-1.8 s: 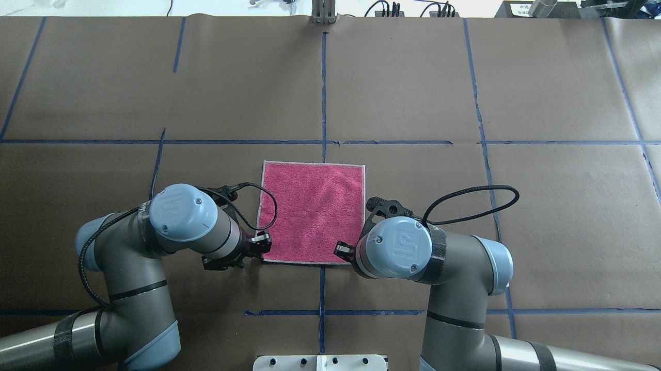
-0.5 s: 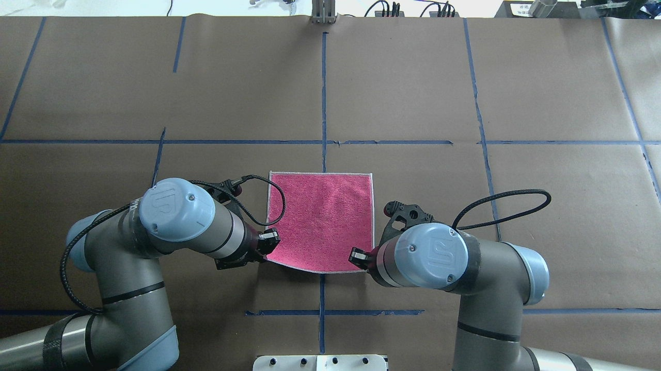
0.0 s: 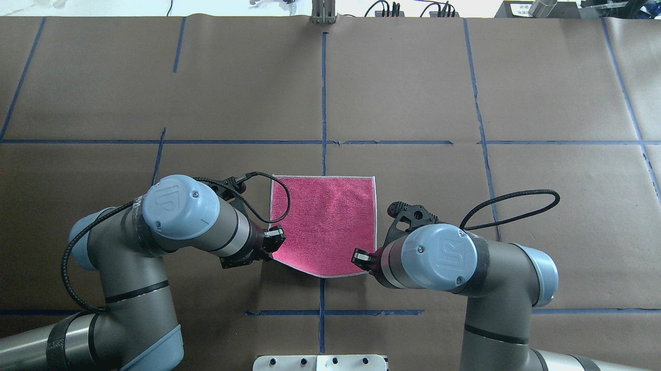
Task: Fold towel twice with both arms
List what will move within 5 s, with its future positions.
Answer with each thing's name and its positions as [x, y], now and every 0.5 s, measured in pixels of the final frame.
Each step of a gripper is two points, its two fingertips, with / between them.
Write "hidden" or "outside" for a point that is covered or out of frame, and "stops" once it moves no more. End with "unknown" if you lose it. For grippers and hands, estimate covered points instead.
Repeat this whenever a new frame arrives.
pink and grey towel: [323, 226] [322, 209] [321, 205] [321, 202] stops
robot's left gripper: [268, 256]/[268, 256] [267, 222]/[267, 222] [264, 195]/[264, 195] [262, 183]/[263, 183] [265, 171]/[265, 171] [262, 171]/[271, 166] [251, 180]/[278, 164] [254, 199]/[279, 180] [254, 212]/[278, 193] [256, 223]/[277, 206] [261, 223]/[274, 213]
robot's right gripper: [373, 268]/[374, 269] [373, 225]/[373, 225] [369, 194]/[369, 194] [368, 188]/[368, 188] [367, 185]/[368, 185] [361, 182]/[373, 188] [356, 168]/[391, 187] [370, 160]/[406, 180] [375, 158]/[411, 178] stops

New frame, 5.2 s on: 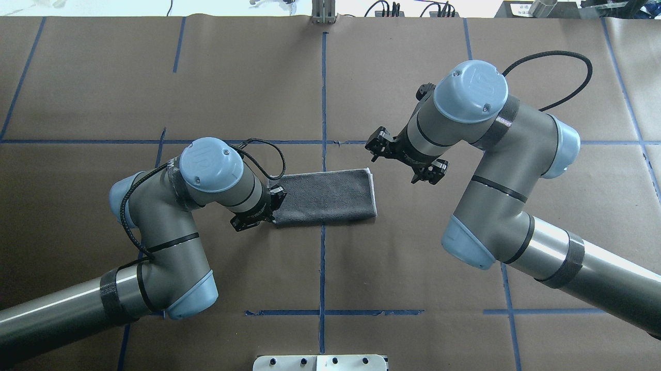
pink and grey towel: [322, 197] [329, 197] [338, 195] [345, 192] [351, 192] stops
robot's left gripper: [269, 218]/[270, 218] [275, 213]/[275, 212] [311, 192]/[311, 192] [365, 186]/[365, 185] [377, 199]/[394, 189] [336, 192]/[374, 177] [231, 154]/[270, 152] [86, 124]/[124, 133] outside outside outside
robot's right gripper: [376, 159]/[412, 179] [388, 152]/[424, 172] [437, 147]/[477, 164] [452, 150]/[493, 165] [457, 152]/[498, 167] [465, 150]/[506, 164] [508, 142]/[551, 152] [591, 137]/[636, 139] outside outside outside

